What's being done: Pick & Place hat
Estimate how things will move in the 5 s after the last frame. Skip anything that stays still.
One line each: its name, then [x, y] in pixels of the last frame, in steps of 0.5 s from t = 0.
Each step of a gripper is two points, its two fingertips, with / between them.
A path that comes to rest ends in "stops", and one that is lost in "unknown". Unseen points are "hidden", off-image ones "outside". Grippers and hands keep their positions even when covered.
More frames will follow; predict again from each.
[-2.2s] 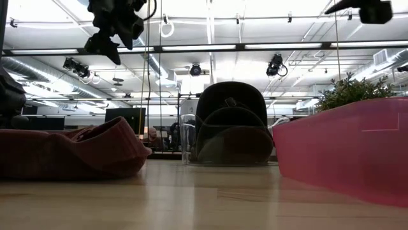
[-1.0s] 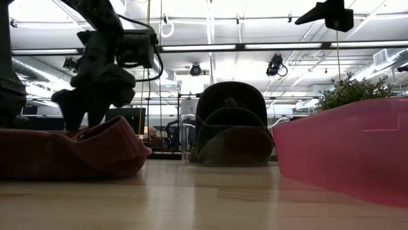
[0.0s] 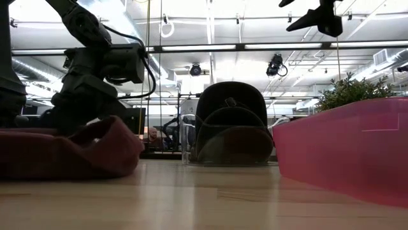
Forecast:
dark red baseball cap: [64, 150] [76, 93] [164, 11] [177, 14] [201, 19] [200, 20] [202, 22] [205, 23] [208, 26] [234, 28] [308, 24]
left gripper: [65, 146]/[71, 145] [92, 86]/[97, 85] outside outside [194, 6]/[196, 4] [193, 7]/[195, 5] [195, 8]/[197, 6] [197, 9]/[199, 7] [197, 12]/[203, 2] [188, 14]/[195, 3] [177, 21]/[181, 16]
right gripper: [286, 30]/[279, 6] [286, 29]/[279, 4] [277, 23]/[271, 0] [245, 0]/[245, 0] [218, 22]/[218, 0] [210, 22]/[211, 2] [211, 24]/[212, 11] [212, 25]/[212, 20] [213, 22]/[214, 18] [224, 19]/[224, 15] outside

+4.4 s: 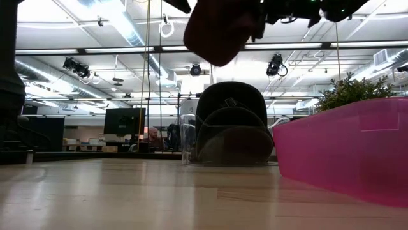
dark red baseball cap: [219, 29] [293, 25] [361, 42] [372, 73] [370, 87] [370, 107] [370, 128] [372, 128] stops
left gripper: [190, 13]/[198, 0] [179, 20]/[184, 13] [175, 22]/[178, 19] [177, 19]/[181, 17] [177, 19]/[182, 17] [177, 19]/[181, 17] [177, 19]/[181, 17] [179, 24]/[185, 21] [179, 25]/[185, 23] [192, 27]/[196, 24] [186, 19]/[188, 16]
right gripper: [224, 19]/[224, 15] outside outside [386, 33]/[387, 29] [385, 54]/[387, 50] [383, 83]/[387, 80] [380, 112]/[386, 110] [375, 111]/[404, 107] [407, 76]/[407, 69] outside outside

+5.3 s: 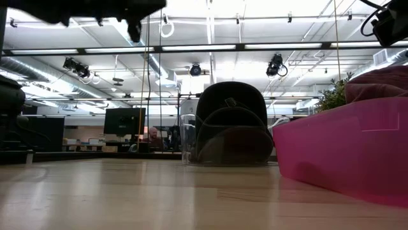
left gripper: [165, 6]/[166, 4] [133, 10]/[134, 7] [117, 24]/[118, 21] [119, 48]/[120, 44] [121, 71]/[121, 68] [121, 75]/[122, 72] stops
right gripper: outside outside outside outside outside [361, 33]/[362, 31] [357, 17]/[358, 15] [355, 0]/[356, 0] [352, 3]/[353, 2] [343, 14]/[345, 11] [338, 39]/[339, 36]

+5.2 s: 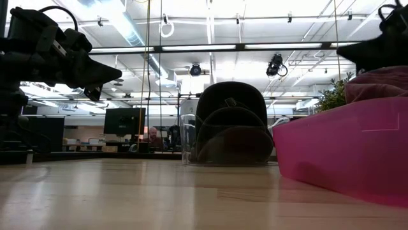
right gripper: [336, 52]/[337, 49] [339, 62]/[339, 59] stops

